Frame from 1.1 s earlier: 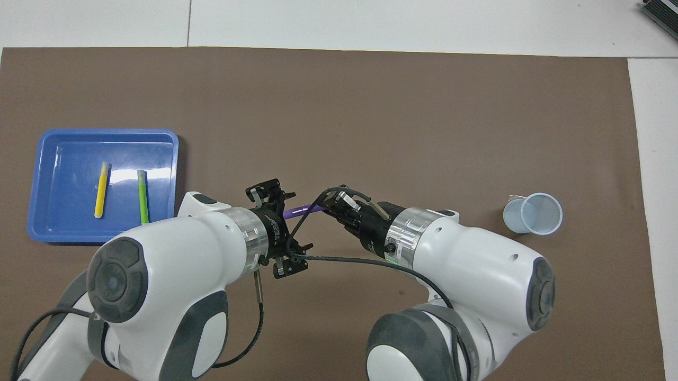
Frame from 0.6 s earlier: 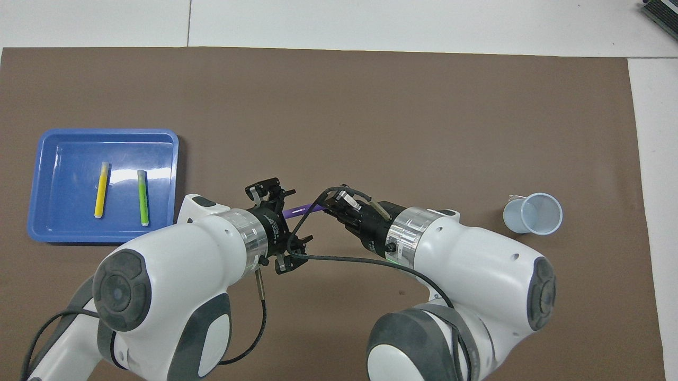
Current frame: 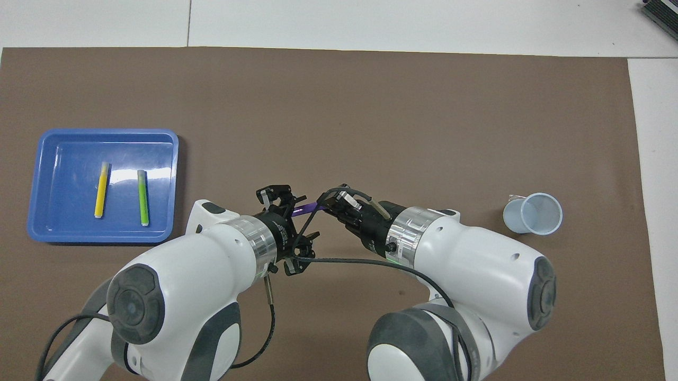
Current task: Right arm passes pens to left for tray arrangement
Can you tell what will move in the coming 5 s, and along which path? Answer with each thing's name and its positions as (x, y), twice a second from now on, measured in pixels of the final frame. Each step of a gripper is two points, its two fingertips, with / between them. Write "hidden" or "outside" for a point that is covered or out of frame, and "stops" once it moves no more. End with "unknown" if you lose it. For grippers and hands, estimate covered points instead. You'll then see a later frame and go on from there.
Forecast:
purple pen: (298, 211) (298, 215) (298, 217) (297, 221) (270, 232) (197, 236) (119, 233) (46, 228) (41, 209) (55, 199) (70, 194)
robot's left gripper: (302, 197)/(315, 232) (304, 203)/(310, 218) (304, 205)/(307, 214) (307, 209)/(310, 217) (291, 226)/(289, 235) (209, 236)/(201, 240) (124, 232)/(115, 233) (49, 232)/(40, 232) (42, 212)/(33, 212) (62, 199)/(55, 199) (78, 195)/(71, 194)
robot's right gripper: (327, 205)/(322, 200) (326, 206)/(321, 201) (326, 207)/(321, 202) (337, 218)/(316, 194) (387, 230)/(354, 206) (456, 228)/(414, 218) (524, 210)/(478, 210) (538, 195)/(492, 198) (549, 192)/(503, 196) (551, 192)/(505, 196) (565, 190)/(518, 193)

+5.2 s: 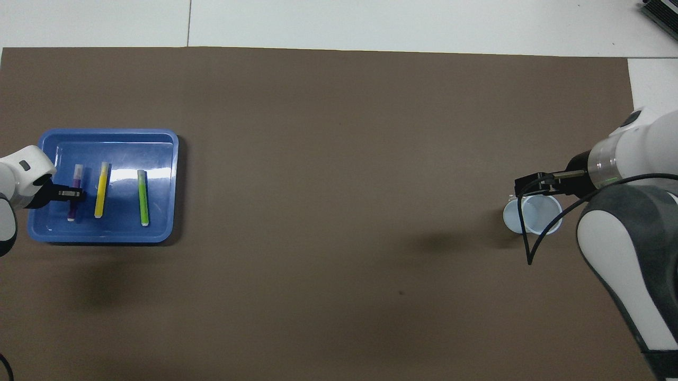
robot's left gripper: (79, 193)/(72, 193) (89, 193)/(62, 191) (93, 192)/(55, 190) (78, 183)/(38, 180) (81, 168)/(35, 168) (104, 144)/(55, 151) (96, 151)/(43, 159) (87, 154)/(32, 163) (85, 155)/(29, 163) (109, 162)/(53, 162) (91, 161)/(31, 162)
robot's right gripper: (567, 187)/(520, 189) (570, 185)/(523, 186) (588, 186)/(538, 187) (619, 185)/(566, 184) (624, 181)/(570, 180) stops

